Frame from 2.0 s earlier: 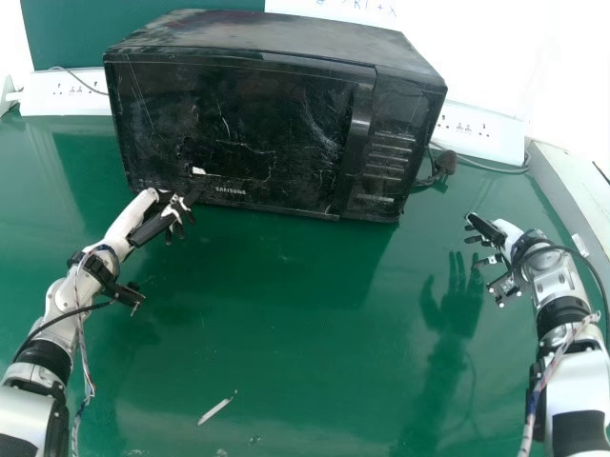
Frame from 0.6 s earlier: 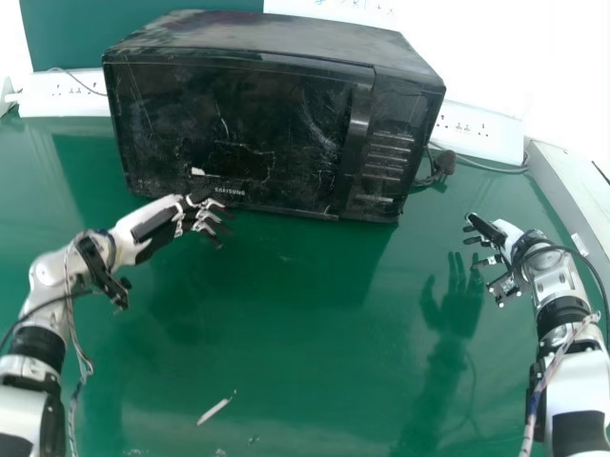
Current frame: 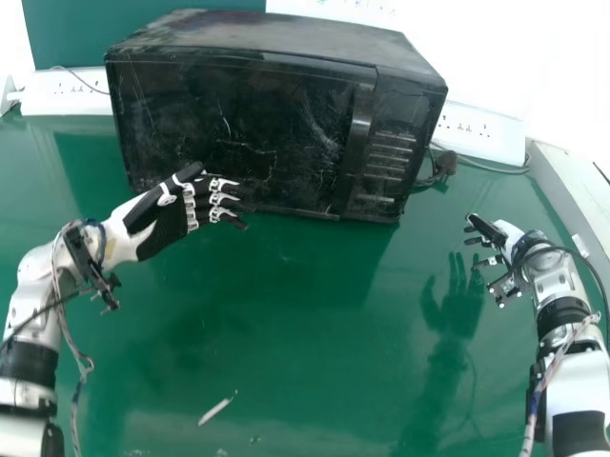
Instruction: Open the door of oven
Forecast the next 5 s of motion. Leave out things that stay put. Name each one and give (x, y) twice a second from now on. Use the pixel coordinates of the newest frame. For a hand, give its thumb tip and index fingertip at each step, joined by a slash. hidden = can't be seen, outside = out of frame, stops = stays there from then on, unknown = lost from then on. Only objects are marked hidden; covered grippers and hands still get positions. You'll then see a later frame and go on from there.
left robot hand: (202, 166)/(254, 190) (199, 142)/(264, 166) (205, 134)/(272, 159) (215, 131)/(276, 154) (231, 129)/(280, 152) (240, 124)/(283, 147) (243, 115)/(285, 142) (248, 109)/(289, 137) (257, 106)/(295, 134) (267, 114)/(299, 142) (280, 122)/(306, 149)

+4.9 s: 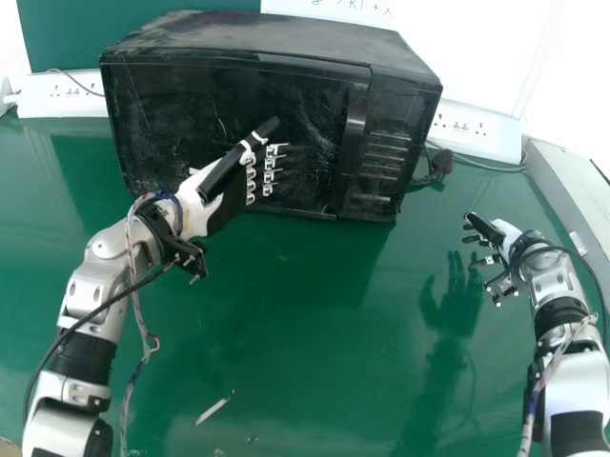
left robot hand: (278, 120)/(305, 148) (289, 129)/(312, 153) (299, 128)/(319, 153) (306, 132)/(322, 155) (316, 131)/(329, 154) (330, 126)/(338, 152) (339, 127)/(344, 153) (350, 132)/(349, 157) (358, 138)/(351, 163) (363, 138)/(354, 166) (364, 137)/(356, 167)

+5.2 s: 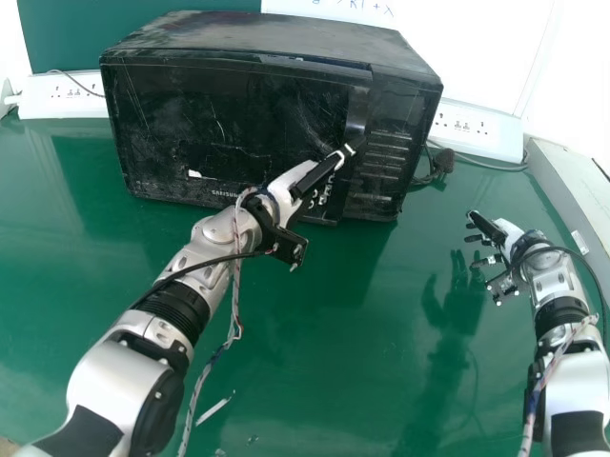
black microwave oven door: (234, 138) (235, 139) (235, 140) (235, 140) (235, 141) (234, 142) (233, 144) (233, 145) (232, 146) (230, 149) (226, 151)
left robot hand: (364, 137)/(356, 168) (363, 136)/(359, 171) (364, 135)/(362, 176) (364, 134)/(365, 182) (364, 134)/(365, 188) (363, 136)/(363, 192) (361, 140)/(360, 197) (358, 145)/(357, 202) (356, 149)/(353, 208) (351, 153)/(346, 215) (344, 158)/(341, 222)

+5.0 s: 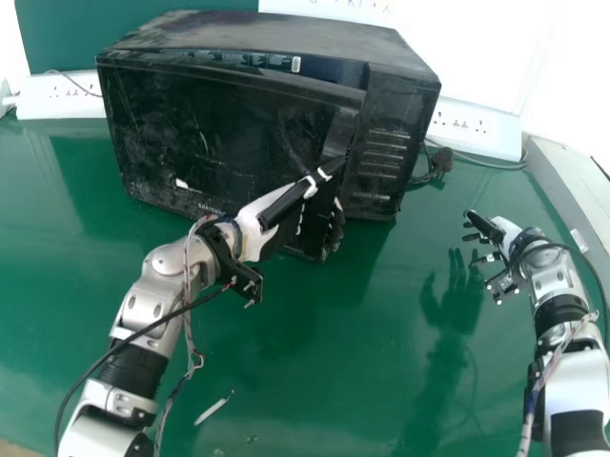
black microwave oven door: (226, 151) (221, 154) (216, 156) (211, 161) (203, 167) (196, 172) (191, 174) (187, 177) (180, 180) (170, 184) (159, 187)
left robot hand: (344, 158)/(341, 222) (332, 166)/(329, 230) (321, 173)/(316, 237) (307, 173)/(300, 241) (290, 161)/(278, 240) (265, 163)/(258, 248) (248, 168)/(242, 257) (234, 174)/(228, 265) (213, 180)/(208, 275) (180, 189)/(178, 287) (115, 203)/(134, 295)

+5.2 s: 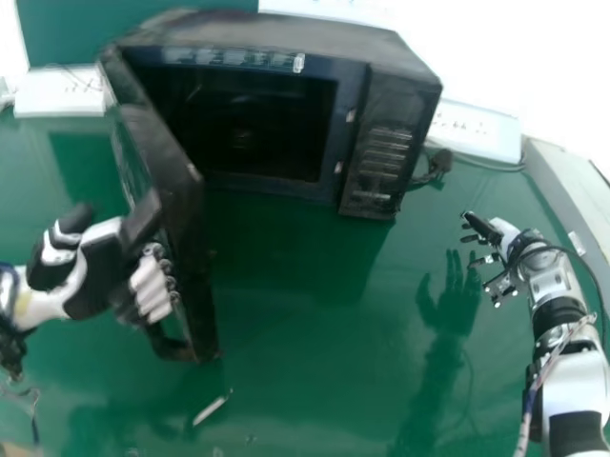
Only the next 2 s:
black microwave oven door: (155, 189) (119, 193) (83, 200) (58, 202) (49, 196)
left robot hand: (89, 208)/(116, 298) (33, 223)/(48, 297) (0, 224)/(7, 288) outside outside

